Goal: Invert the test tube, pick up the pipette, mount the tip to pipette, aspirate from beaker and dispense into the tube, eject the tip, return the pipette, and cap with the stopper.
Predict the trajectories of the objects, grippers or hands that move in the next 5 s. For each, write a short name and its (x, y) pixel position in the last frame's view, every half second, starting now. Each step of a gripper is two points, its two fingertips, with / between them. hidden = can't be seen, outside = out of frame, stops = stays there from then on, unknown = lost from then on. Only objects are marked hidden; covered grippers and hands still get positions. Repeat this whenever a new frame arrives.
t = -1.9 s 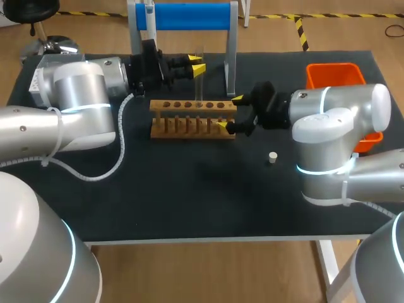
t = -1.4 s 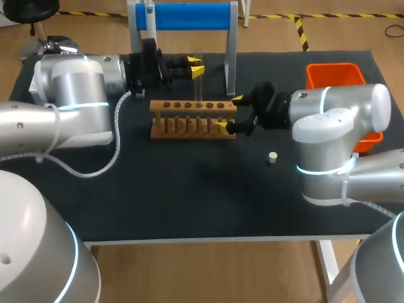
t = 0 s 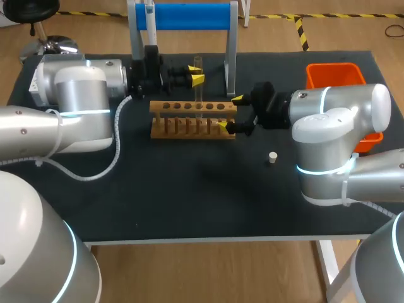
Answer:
clear glass test tube: (198, 87) (197, 90) (197, 92) (197, 94) (198, 95) stops
robot's left gripper: (203, 72)/(204, 76) (200, 75)/(202, 79) (200, 78)/(202, 81) (202, 79)/(203, 83) (202, 80)/(204, 84) (202, 79)/(206, 89) (198, 72)/(205, 92) (154, 80)/(163, 97) (139, 82)/(149, 100) (97, 80)/(113, 95) (26, 88)/(51, 96)

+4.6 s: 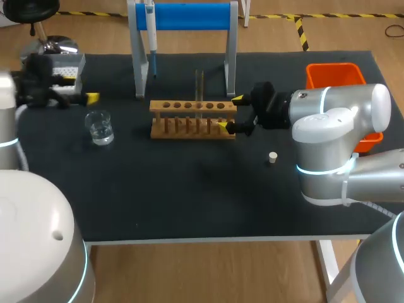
robot's left gripper: (79, 81)/(97, 95) (21, 88)/(48, 96) (21, 78)/(49, 85) (25, 76)/(53, 81) (29, 76)/(58, 80) (31, 73)/(59, 76) (34, 71)/(62, 75) (38, 70)/(65, 73) (45, 70)/(63, 72) (47, 69)/(63, 71) (50, 69)/(64, 71)

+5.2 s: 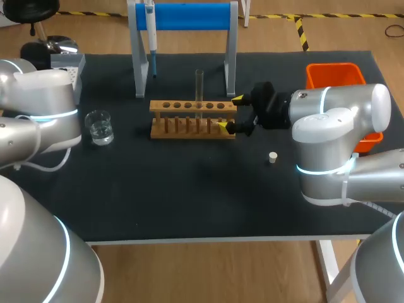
robot's left gripper: (51, 69)/(64, 71) (52, 70)/(64, 71) (53, 69)/(65, 71) (52, 69)/(64, 70) (53, 69)/(63, 70) (54, 70)/(62, 71) (57, 70)/(59, 70) (57, 70)/(59, 70) (56, 68)/(58, 68) (56, 66)/(58, 66) (55, 64)/(57, 65)

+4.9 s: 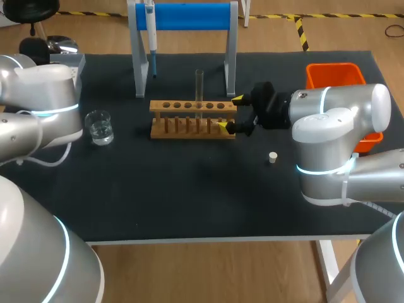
translucent blue pipette tip: hidden hidden hidden (74, 51) (83, 55) (90, 61) (100, 69) (143, 88) (180, 97) (203, 102) (206, 103)
robot's left gripper: (55, 65)/(57, 65) (53, 61)/(55, 62) (51, 55)/(53, 56) (58, 44)/(60, 44) (92, 43)/(94, 44) (80, 48)/(82, 49) (99, 58)/(100, 59) (146, 78)/(146, 80) (185, 86)/(185, 88) (210, 90)/(211, 92) (212, 90)/(213, 92)

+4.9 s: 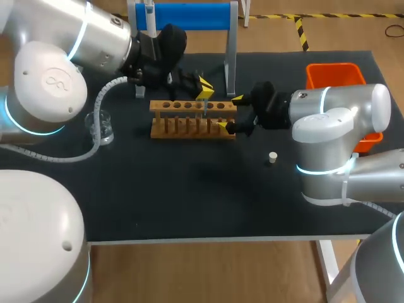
robot's right gripper: (218, 125)/(230, 104) (229, 124)/(240, 103) (248, 133)/(250, 107) (268, 134)/(263, 108) (247, 125)/(241, 100) (226, 122)/(219, 97) (215, 121)/(208, 95) (205, 118)/(200, 92) (198, 116)/(193, 92) (195, 111)/(191, 96) (194, 105)/(193, 102)

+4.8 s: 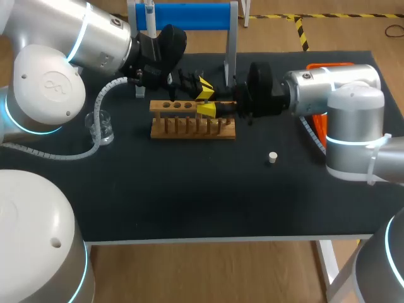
translucent blue pipette tip: (206, 103) (206, 103) (237, 111) (268, 120) (294, 127) (297, 129) (300, 131) stops
robot's left gripper: (212, 91)/(213, 93) (212, 90)/(213, 93) (209, 81)/(216, 103) (208, 79)/(216, 105) (208, 79)/(216, 105) (208, 79)/(216, 105) (208, 79)/(216, 105) (185, 69)/(197, 92) (150, 54)/(169, 74) (137, 50)/(161, 65) (137, 46)/(164, 58)
robot's right gripper: (195, 108)/(192, 99) (195, 104)/(194, 103) (213, 112)/(213, 110) (255, 121)/(254, 120) (284, 130)/(284, 129) (289, 134)/(288, 133) stops

